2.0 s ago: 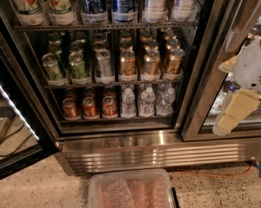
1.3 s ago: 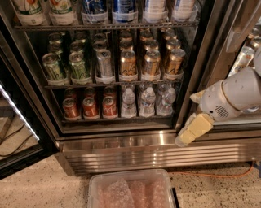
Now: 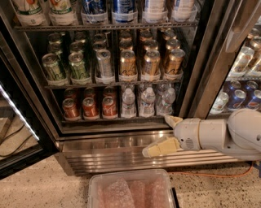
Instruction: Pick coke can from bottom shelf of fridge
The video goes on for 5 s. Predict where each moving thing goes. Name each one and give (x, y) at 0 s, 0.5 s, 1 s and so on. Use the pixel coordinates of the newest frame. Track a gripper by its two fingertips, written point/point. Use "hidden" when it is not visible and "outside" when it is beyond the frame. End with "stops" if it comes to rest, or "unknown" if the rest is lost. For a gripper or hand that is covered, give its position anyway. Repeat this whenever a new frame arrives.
robot gripper with yellow fingers: (144, 153)/(166, 117) (130, 154)/(153, 119) (116, 155)/(140, 120) (105, 155)/(129, 121) (99, 156)/(124, 121) (95, 152)/(120, 117) (94, 146)/(120, 113) (94, 143)/(123, 111) (97, 138)/(128, 107) (98, 132)/(126, 106) (98, 127)/(124, 105)

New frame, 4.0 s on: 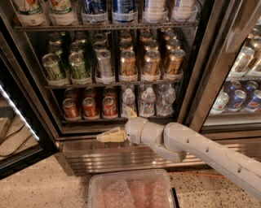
robot gripper with yellow fingers: (97, 138)/(128, 107) (98, 132)/(126, 106) (98, 127)/(124, 105) (97, 127)/(123, 106) (92, 130)/(122, 106) (88, 130)/(118, 106) (85, 129)/(114, 105) (87, 125)/(115, 102) (90, 122)/(118, 100) (91, 120)/(118, 100) (90, 119)/(117, 100)

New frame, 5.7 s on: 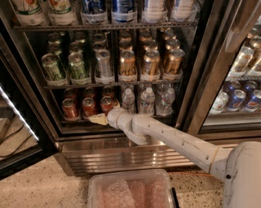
red coke can: (108, 107) (108, 107) (107, 107) (108, 107) (109, 107) (110, 103) (113, 96) (112, 98) (111, 100) (118, 104) (124, 108)
red coke can: (109, 96) (108, 96) (107, 95) (108, 96) (109, 96) (110, 97) (110, 103) (109, 105) stops
robot gripper with yellow fingers: (88, 118)/(115, 100) (93, 114)/(115, 101) (99, 110)/(115, 102) (100, 110)/(116, 103) (100, 109)/(117, 103) (101, 106)/(119, 100) (103, 96)/(121, 92) (102, 99)/(120, 93) (102, 102)/(119, 95) (109, 107)/(125, 99) (115, 112)/(131, 103)

